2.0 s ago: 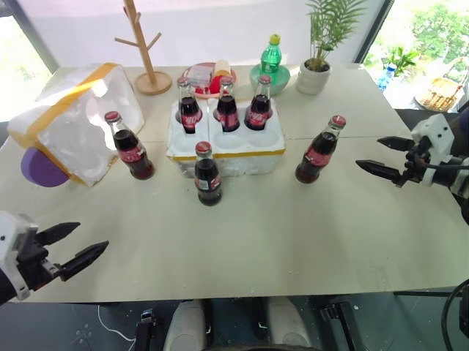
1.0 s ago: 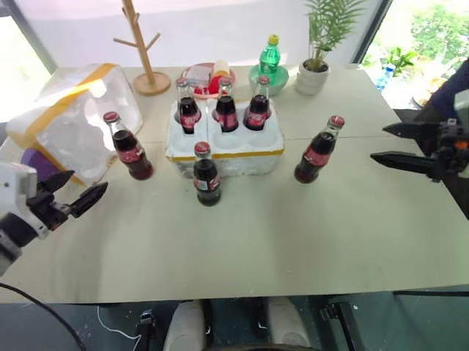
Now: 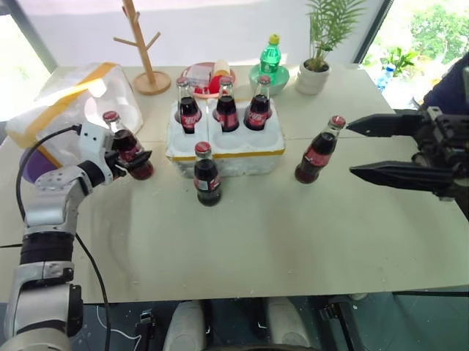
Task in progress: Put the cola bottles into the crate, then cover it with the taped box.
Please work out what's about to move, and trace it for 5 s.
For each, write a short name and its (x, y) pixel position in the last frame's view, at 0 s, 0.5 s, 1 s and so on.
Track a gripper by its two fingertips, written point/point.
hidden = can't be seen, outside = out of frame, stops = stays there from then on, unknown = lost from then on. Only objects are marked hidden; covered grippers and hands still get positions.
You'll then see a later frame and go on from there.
glass cola bottle: (130, 148) (120, 144) (174, 96) (178, 109) (183, 122) (186, 130) stops
glass cola bottle: (207, 176) (207, 176) (207, 176) (207, 176) (207, 176) (207, 176) (207, 176) (212, 163) (235, 99) (228, 111) (227, 122)
left gripper: (125, 140)/(152, 151) (128, 140)/(148, 156) (183, 99)/(202, 111) (173, 96)/(188, 115) (162, 92)/(174, 118) (146, 159)/(150, 192) (149, 163)/(159, 197) (149, 154)/(162, 188) (156, 137)/(171, 168) (162, 119)/(180, 149) (173, 122)/(189, 153)
right gripper: (346, 127)/(349, 170) (341, 129)/(340, 169) (334, 135)/(330, 175) (315, 143)/(309, 181) (295, 151)/(287, 188) (257, 170)/(247, 201) (225, 169)/(209, 192) (209, 156)/(193, 176) (227, 101)/(211, 116) (224, 113)/(209, 126) (249, 127)/(229, 141)

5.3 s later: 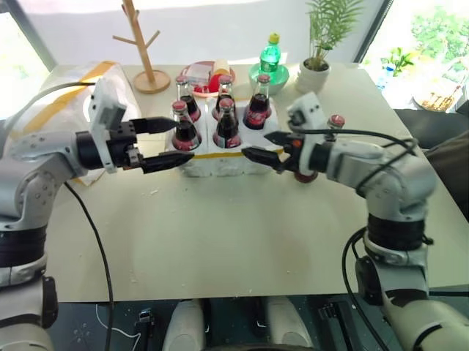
glass cola bottle: (319, 152) (319, 152) (314, 149) (293, 135) (271, 121) (264, 123) (265, 127) stops
white foam box with yellow tape: (76, 123) (76, 123) (76, 123) (76, 123) (76, 123) (76, 123) (76, 123) (76, 123) (78, 121) (79, 118) (93, 50)
left gripper: (180, 123)/(195, 155) (202, 125)/(211, 156) (212, 126)/(221, 159) (206, 125)/(217, 158) (201, 124)/(213, 158) (196, 123)/(210, 156) (115, 135)/(138, 164) (41, 150)/(71, 174) (29, 153)/(59, 176) (46, 157)/(61, 170) (47, 83)/(54, 88)
right gripper: (264, 136)/(241, 151) (313, 152)/(284, 161) (327, 152)/(299, 158) (298, 139)/(275, 147) (269, 126)/(251, 137) (266, 118)/(248, 131) (304, 107)/(284, 125) (310, 109)/(299, 138) (298, 120)/(294, 158) (307, 122)/(300, 159) (320, 119)/(311, 152)

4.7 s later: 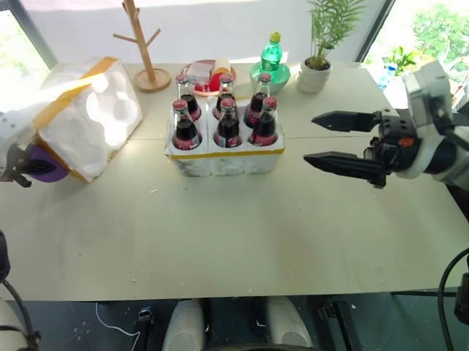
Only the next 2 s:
white foam box with yellow tape: (79, 117) (103, 6) (224, 75) (223, 97) (223, 105)
left gripper: (50, 162)/(56, 167) (45, 31)/(53, 35) (150, 64)/(152, 72) (142, 104)/(147, 130) (120, 113)/(137, 151)
right gripper: (311, 121)/(303, 157) (326, 118)/(316, 149) (335, 121)/(321, 151) stops

